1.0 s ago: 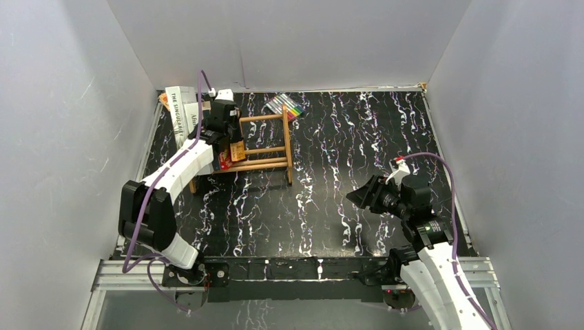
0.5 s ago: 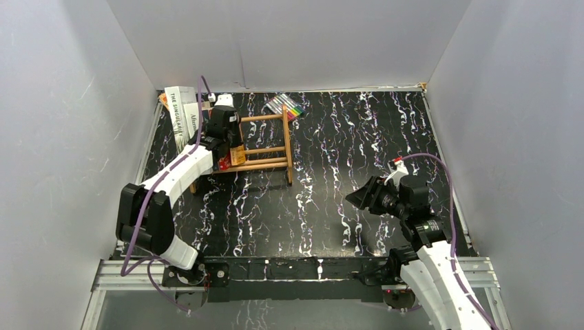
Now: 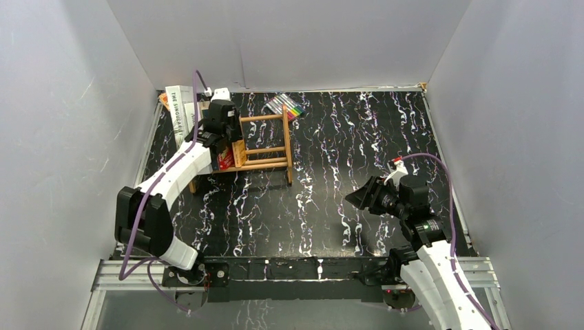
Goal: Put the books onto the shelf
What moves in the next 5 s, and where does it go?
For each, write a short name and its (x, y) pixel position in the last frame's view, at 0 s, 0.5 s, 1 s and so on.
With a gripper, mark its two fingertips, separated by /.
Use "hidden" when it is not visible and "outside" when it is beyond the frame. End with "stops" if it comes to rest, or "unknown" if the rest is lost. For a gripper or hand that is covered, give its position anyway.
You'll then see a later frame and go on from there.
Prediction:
robot's left gripper: (227, 132)/(236, 131) (222, 120)/(235, 117) (216, 119)/(241, 113) (167, 162)/(198, 153) (111, 186)/(145, 170) (201, 163)/(227, 163) (243, 141)/(265, 137) (248, 146)/(273, 144) (233, 146)/(258, 141) (239, 141)/(265, 136) (199, 142)/(230, 134)
robot's right gripper: (346, 196)/(356, 199) (346, 197)/(356, 199) (350, 188)/(366, 191) (371, 160)/(397, 163) (404, 140)/(435, 146) (390, 151)/(419, 157) (384, 159)/(412, 165) (383, 161)/(410, 167) (383, 161)/(410, 167) (383, 161)/(410, 167) (395, 159)/(424, 167)

